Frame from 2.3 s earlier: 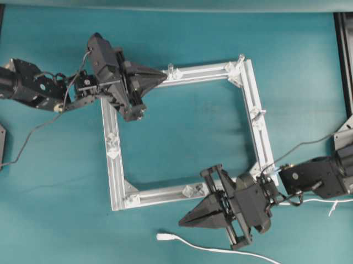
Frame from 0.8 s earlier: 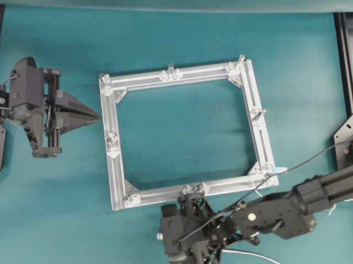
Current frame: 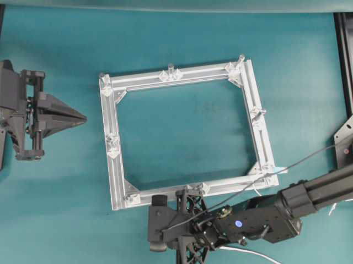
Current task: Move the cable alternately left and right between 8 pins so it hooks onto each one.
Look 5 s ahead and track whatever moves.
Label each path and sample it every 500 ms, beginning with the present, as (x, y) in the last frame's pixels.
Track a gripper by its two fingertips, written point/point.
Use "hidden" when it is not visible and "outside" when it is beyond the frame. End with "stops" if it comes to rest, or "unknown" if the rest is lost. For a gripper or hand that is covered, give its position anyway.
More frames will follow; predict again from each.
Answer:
white cable: (276, 226) (286, 227) (292, 225) (288, 217) (280, 209) (274, 209) (270, 211) (266, 212) (256, 211) (245, 208) (240, 206)
robot's left gripper: (84, 116)/(84, 124) (77, 117)/(77, 125) (69, 117)/(69, 126) (50, 120)/(50, 128) (42, 120)/(41, 129) stops
robot's right gripper: (168, 236)/(168, 227) (171, 237)/(172, 228) (214, 239)/(215, 230) (211, 172)/(216, 165) (187, 138)/(193, 133) (152, 144)/(158, 137) (143, 183)/(147, 176) (147, 231)/(151, 222) (115, 241)/(120, 232) (87, 214)/(93, 207) (89, 179)/(94, 172)

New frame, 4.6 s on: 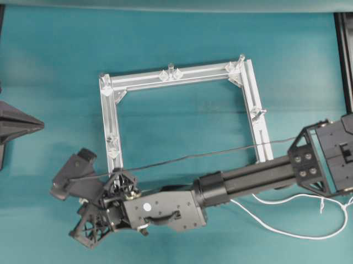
white cable: (243, 208) (240, 205) (237, 202) (228, 197) (217, 192) (212, 191) (198, 189) (191, 186) (185, 181) (183, 179) (182, 178)
robot's right gripper: (85, 208)/(91, 200) (91, 175)/(97, 169) (116, 163)/(123, 157) (127, 132)/(134, 127) (103, 113)/(109, 108) (84, 112)/(90, 107) (75, 88)/(82, 83) (79, 75)/(86, 70) (81, 55)/(88, 51) (97, 60)/(104, 56) (107, 66)/(114, 62)

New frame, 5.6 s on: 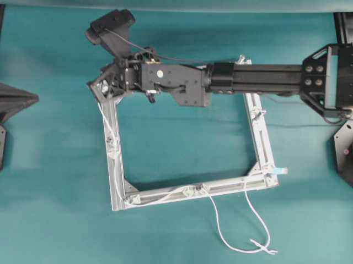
white cable: (180, 177) (176, 175) (172, 171) (169, 165) (165, 159) (163, 152) (162, 145) (166, 137) (168, 133) (168, 130) (168, 129)
robot's left gripper: (35, 95)/(37, 103) (28, 86)/(30, 93) stops
robot's right gripper: (108, 74)/(115, 70) (111, 86)/(117, 82) (117, 104)/(123, 99) (136, 113)/(142, 108) (165, 117)/(171, 111) (193, 114)/(198, 108) (207, 92)/(212, 86) (236, 82)/(241, 76) (252, 63)/(257, 57) (252, 43)/(257, 36) (255, 37)/(260, 30)

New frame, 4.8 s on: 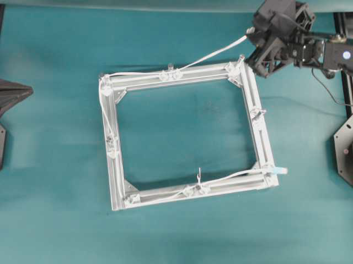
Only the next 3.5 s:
robot's right gripper: (251, 36)/(257, 29) (263, 56)/(269, 50) (262, 70)/(267, 66) (257, 79)/(263, 77) (252, 83)/(258, 83) (242, 85)/(258, 84) (242, 85)/(262, 84) (254, 92)/(274, 91)

